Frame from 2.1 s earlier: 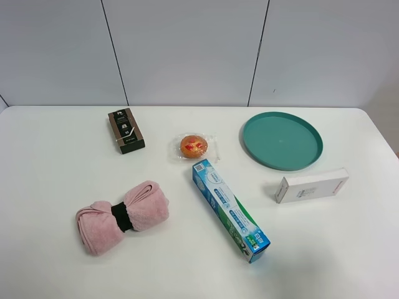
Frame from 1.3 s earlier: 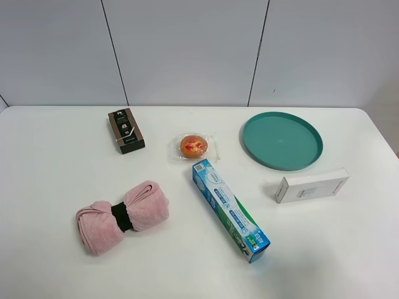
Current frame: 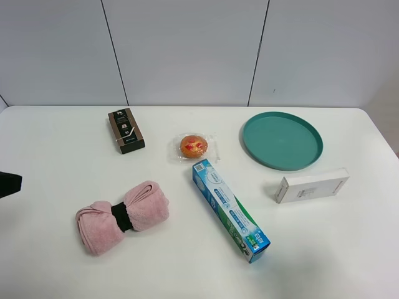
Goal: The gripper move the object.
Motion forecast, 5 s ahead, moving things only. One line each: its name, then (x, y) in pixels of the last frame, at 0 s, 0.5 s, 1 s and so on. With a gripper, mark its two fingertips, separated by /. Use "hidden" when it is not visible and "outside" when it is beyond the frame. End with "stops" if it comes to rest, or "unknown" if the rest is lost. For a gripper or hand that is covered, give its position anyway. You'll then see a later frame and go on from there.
rolled pink towel with black band: (122, 217) (122, 217) (122, 217) (122, 217) (122, 217) (122, 217) (122, 217) (122, 217) (121, 217) (118, 212) (115, 197)
black robot gripper: (20, 189)/(21, 177) (56, 198)/(50, 186) (91, 207)/(79, 195) (116, 227)/(105, 206) (124, 230)/(111, 204) (128, 232)/(114, 204) (132, 234)/(116, 205) (134, 234)/(117, 206) (132, 233)/(118, 207) (125, 230)/(116, 207) (120, 217)/(112, 194)

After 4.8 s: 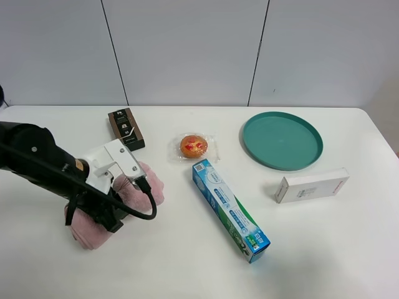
rolled pink towel with black band: (115, 205) (115, 180) (141, 138) (165, 108) (184, 103) (185, 104) (185, 108) (187, 114) (186, 114) (186, 116) (186, 118)
black robot gripper: (120, 225)/(112, 201) (120, 200)/(112, 177) (142, 156)/(137, 137) (162, 126)/(160, 109) (178, 121)/(177, 106) (179, 123)/(179, 108) (179, 126)/(179, 112) (180, 131)/(180, 117) (181, 133)/(181, 117) (183, 133)/(183, 115) (185, 131)/(184, 112)

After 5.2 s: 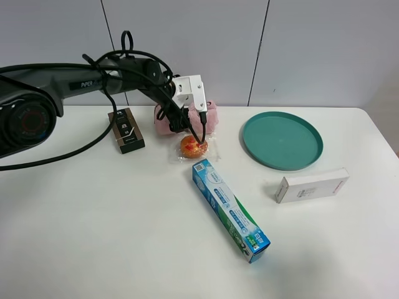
black robot gripper: (185, 129)/(185, 111) (196, 111)/(196, 94) (164, 80)/(166, 65) (99, 38)/(102, 28) outside outside outside outside outside outside outside

